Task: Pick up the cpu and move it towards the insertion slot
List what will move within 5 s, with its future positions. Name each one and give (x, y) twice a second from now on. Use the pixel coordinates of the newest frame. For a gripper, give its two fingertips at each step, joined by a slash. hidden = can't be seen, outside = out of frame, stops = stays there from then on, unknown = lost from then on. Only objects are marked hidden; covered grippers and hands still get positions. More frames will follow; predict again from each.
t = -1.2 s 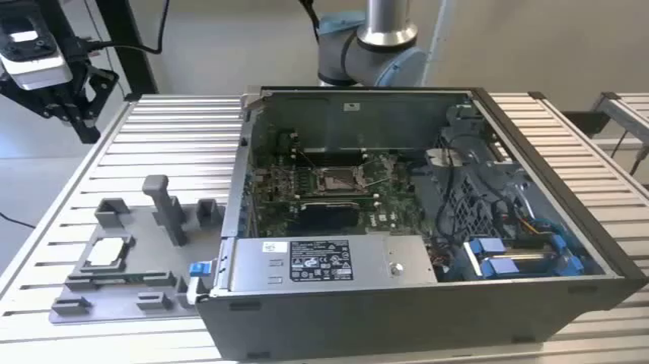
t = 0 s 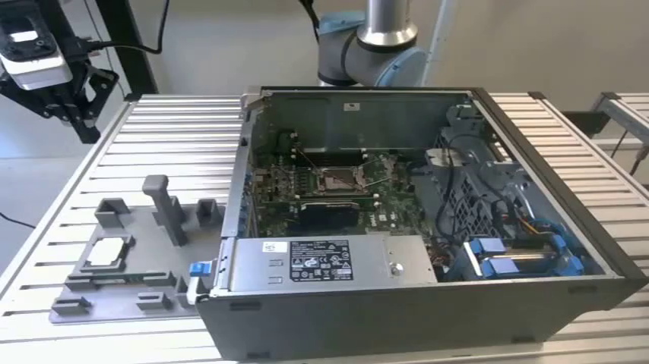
black two-finger gripper: (88, 141)/(96, 140) (81, 146)/(89, 145) (74, 151)/(83, 150) (67, 157)/(76, 156) (63, 159)/(74, 158) (60, 159)/(77, 158) (51, 159)/(84, 157) (46, 160)/(88, 158) (43, 162)/(91, 160) (41, 164)/(93, 162) (39, 167)/(95, 165)

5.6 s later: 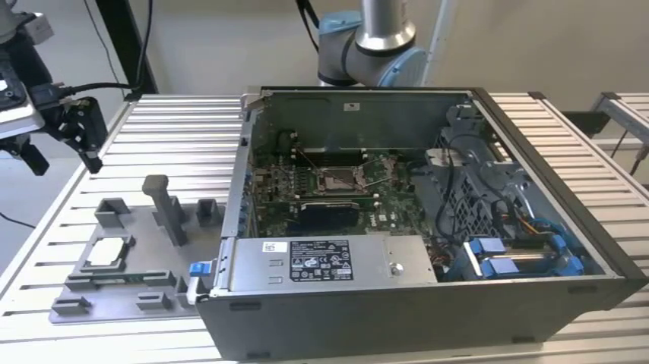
black two-finger gripper: (42, 173)/(96, 171) (45, 177)/(98, 175) (48, 182)/(100, 180) (50, 187)/(102, 185) (52, 191)/(104, 188) (54, 196)/(105, 193) (56, 200)/(107, 197) (58, 205)/(108, 203) (60, 212)/(110, 210) (63, 218)/(112, 216) (66, 223)/(115, 221)

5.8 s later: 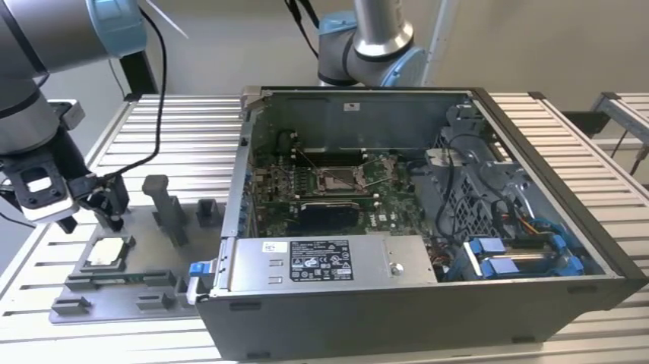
black two-finger gripper: (71, 231)/(119, 229) (74, 235)/(120, 233) (76, 238)/(122, 236) (78, 241)/(124, 239) (80, 243)/(124, 241) (81, 245)/(125, 243) (82, 247)/(126, 245) (83, 250)/(127, 247) (84, 252)/(127, 249) stops

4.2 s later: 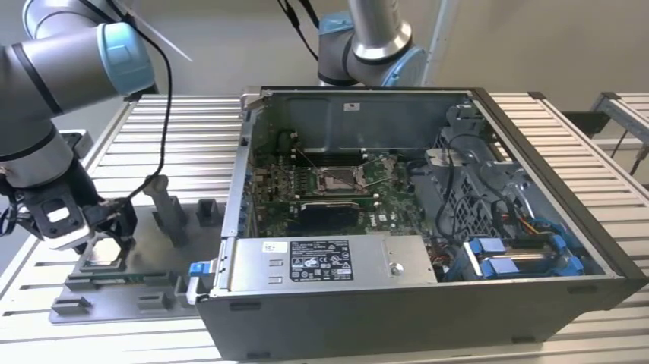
silver CPU chip: (107, 251) (107, 251) (107, 251) (107, 251) (107, 251) (107, 251) (105, 249) (102, 246) (97, 239) (92, 231) (86, 224)
black two-finger gripper: (84, 253)/(128, 250) (85, 254)/(128, 251) (86, 255)/(129, 252) (86, 255)/(129, 252) (88, 254)/(126, 252) (89, 254)/(124, 252) (89, 253)/(122, 251) (86, 249)/(120, 247) (80, 241)/(115, 239) (74, 234)/(110, 232) (68, 226)/(105, 224)

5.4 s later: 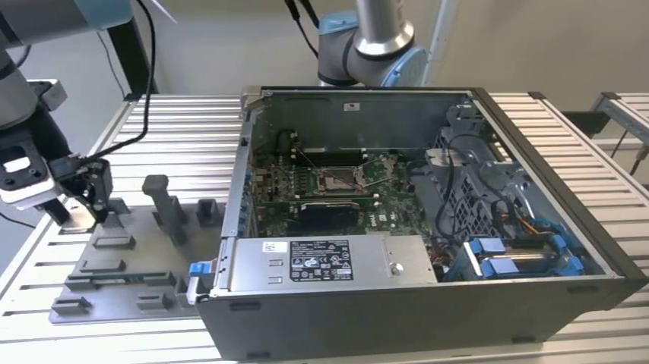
silver CPU chip: (82, 218) (74, 207) (66, 198) (58, 189) (48, 178) (40, 166) (32, 156) (27, 148) (22, 141) (17, 134) (12, 127)
black two-finger gripper: (63, 220)/(101, 218) (54, 209)/(94, 207) (45, 200)/(87, 198) (37, 191)/(80, 189) (27, 180)/(72, 178) (18, 168)/(65, 166) (9, 158)/(58, 156) (7, 151)/(53, 148) (5, 143)/(49, 141) (3, 136)/(44, 134) (0, 129)/(39, 127)

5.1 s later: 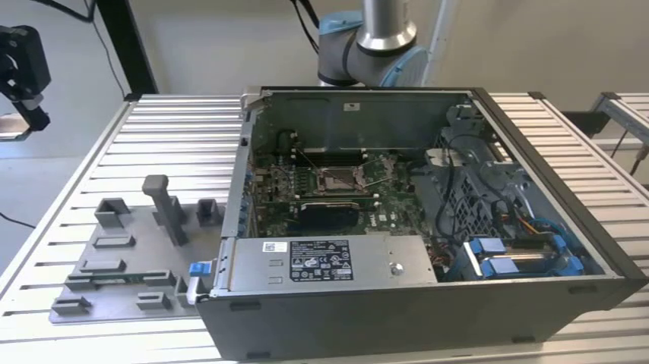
silver CPU chip: (11, 125) (11, 124) (20, 123) (33, 123) (49, 123) (64, 123) (80, 123) (95, 122) (111, 122) (127, 121) (143, 121)
black two-finger gripper: (0, 127)/(39, 125) (0, 126)/(39, 124) (3, 125)/(47, 123) (9, 124)/(62, 122) (25, 124)/(77, 122) (42, 124)/(92, 122) (58, 124)/(107, 122) (74, 123)/(122, 121) (90, 123)/(137, 121) (105, 122)/(153, 121) (120, 122)/(168, 121)

